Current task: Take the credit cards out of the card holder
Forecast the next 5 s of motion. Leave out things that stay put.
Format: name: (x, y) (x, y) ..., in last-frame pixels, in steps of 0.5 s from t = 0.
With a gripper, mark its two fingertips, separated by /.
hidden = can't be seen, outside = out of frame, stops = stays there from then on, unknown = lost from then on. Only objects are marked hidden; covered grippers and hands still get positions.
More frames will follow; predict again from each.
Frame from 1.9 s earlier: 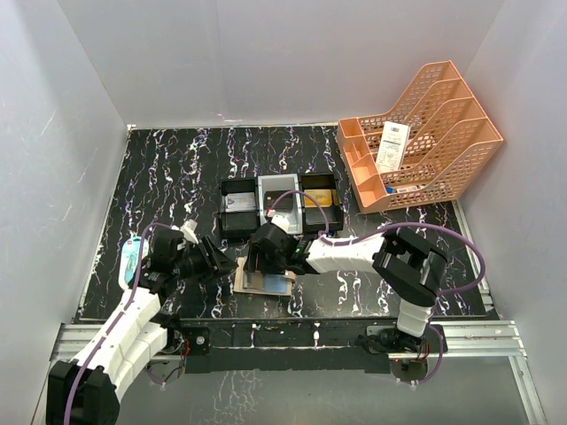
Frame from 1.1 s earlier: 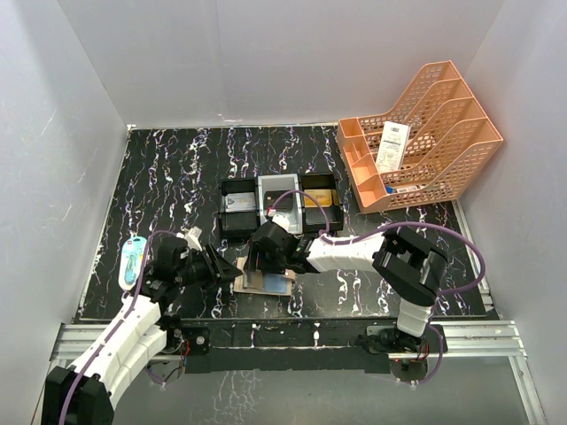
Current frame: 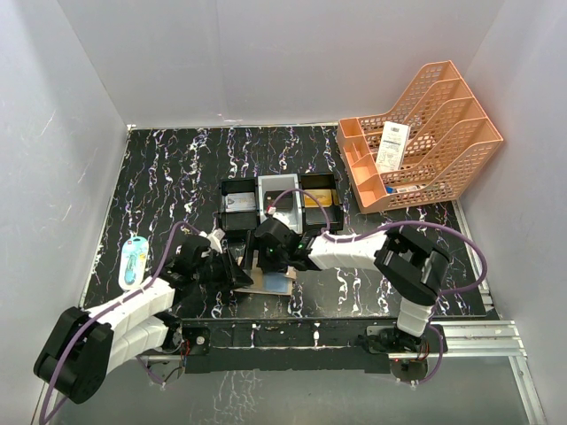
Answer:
robot's left gripper: (250, 282)/(253, 281) (252, 275)/(256, 273) (266, 276)/(272, 275) (264, 274)/(273, 272) (254, 273)/(264, 270) (258, 274)/(269, 272) (264, 275)/(271, 273) stops
robot's right gripper: (241, 268)/(261, 270) (253, 257)/(274, 261) (274, 255)/(295, 262) (274, 255)/(290, 261) (269, 265)/(277, 267) (275, 270)/(283, 272) stops

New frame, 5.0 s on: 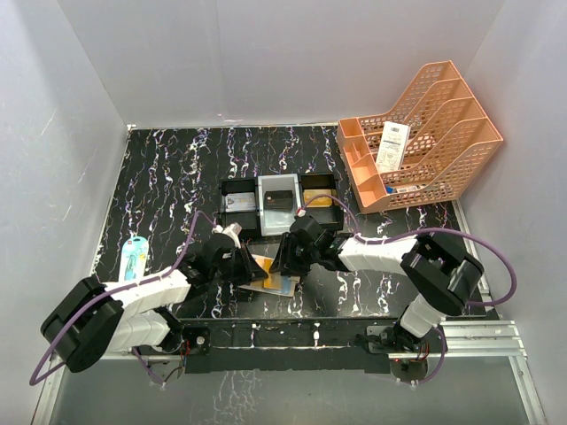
gold credit card: (265, 273) (265, 272) (263, 267) (258, 260) (255, 250) (261, 248) (265, 249) stops
robot's left gripper: (267, 275)/(268, 275) (271, 277)/(271, 277) (263, 271)/(263, 271) (256, 263)/(256, 263) (251, 251)/(251, 251) (258, 252)/(258, 252) (262, 254)/(262, 254) stops
robot's right gripper: (271, 271)/(280, 273) (271, 270)/(279, 273) (265, 262)/(283, 267) (289, 242)/(309, 246) (295, 239)/(313, 243) (275, 252)/(284, 253) (272, 254)/(274, 255) (269, 252)/(269, 252) (266, 252)/(266, 252) stops

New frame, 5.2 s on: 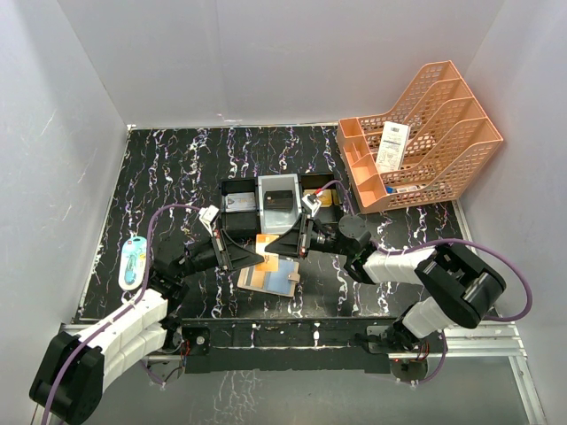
gold credit card: (267, 252) (267, 253) (267, 252) (281, 231) (305, 208) (317, 197) (315, 197) hidden hidden hidden hidden
robot's left gripper: (263, 258)/(263, 258) (263, 258)/(263, 258) (263, 256)/(263, 256) (246, 245)/(258, 242) (213, 226)/(240, 223) (179, 228)/(208, 221) (177, 231)/(206, 224) (178, 228)/(206, 221) (179, 227)/(207, 221) stops
robot's right gripper: (265, 248)/(265, 249) (265, 249)/(265, 250) (264, 252)/(264, 252) (281, 228)/(281, 228) (303, 208)/(303, 208) (320, 192)/(320, 192) (321, 194)/(321, 194) (321, 191)/(321, 191) (315, 186)/(315, 186) (313, 189)/(316, 184) (314, 195)/(318, 186)

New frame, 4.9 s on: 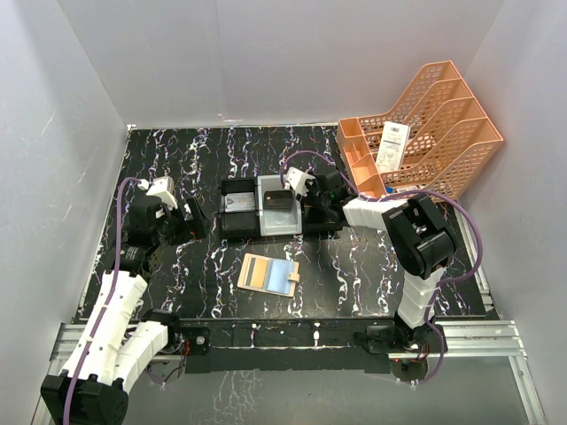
robot's left gripper: (182, 227)/(210, 222) (184, 228)/(212, 223) (185, 228)/(212, 223) (189, 230)/(216, 225) (224, 254)/(237, 248) (241, 259)/(249, 256) (247, 271)/(251, 270) (248, 277)/(249, 276) stops
robot's right gripper: (313, 194)/(318, 185) (312, 198)/(318, 186) (303, 180)/(319, 163) (287, 188)/(298, 190) (255, 260)/(265, 263) (259, 270)/(268, 273) (260, 271)/(267, 274) (260, 272)/(265, 274) (264, 277)/(264, 277) (269, 276)/(269, 276) (274, 275)/(274, 275)

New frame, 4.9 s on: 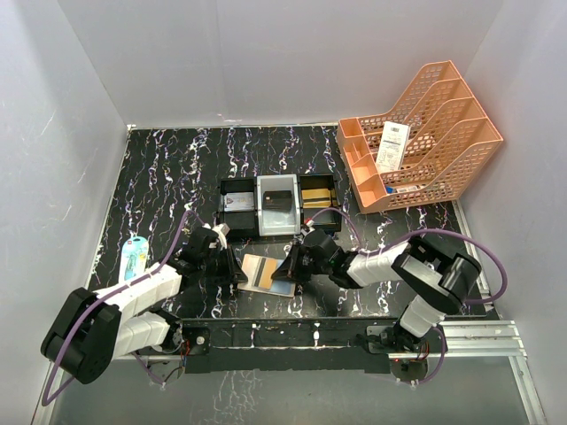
gold credit card with black stripe: (264, 274) (269, 275) (272, 276) (269, 277) (269, 277) (273, 275) (277, 274) (281, 273) stops
robot's left gripper: (247, 279)/(247, 279) (247, 280)/(247, 280) (246, 280)/(247, 280) (257, 269)/(261, 268) (261, 276)/(262, 276) (262, 276)/(264, 276) (270, 275)/(271, 275) stops
robot's right gripper: (273, 276)/(273, 276) (277, 279)/(277, 279) (281, 280)/(281, 280) (274, 279)/(274, 279) (276, 279)/(276, 279) (279, 278)/(279, 278) (278, 274)/(279, 275) (283, 271)/(283, 271) (282, 275)/(283, 275) (280, 271)/(282, 272) (281, 271)/(281, 271)

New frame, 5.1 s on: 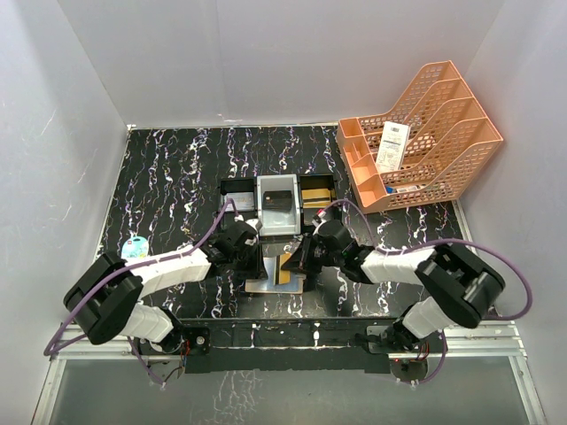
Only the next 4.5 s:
gold credit card with black stripe: (283, 269) (289, 260) (277, 273) (282, 249) (289, 229) (320, 189) (316, 195) (316, 199) stops
robot's left gripper: (266, 276)/(268, 276) (257, 264)/(266, 263) (233, 254)/(254, 252) (213, 254)/(243, 250) (202, 238)/(232, 233) (167, 231)/(197, 221) (169, 235)/(198, 225) (168, 230)/(197, 221) stops
robot's right gripper: (282, 267)/(282, 267) (288, 259)/(288, 259) (277, 271)/(277, 271) (281, 250)/(281, 250) (292, 227)/(292, 227) (320, 193)/(320, 193) (322, 192)/(322, 192) (316, 193)/(316, 193) (314, 192)/(314, 192) (312, 187)/(312, 187)

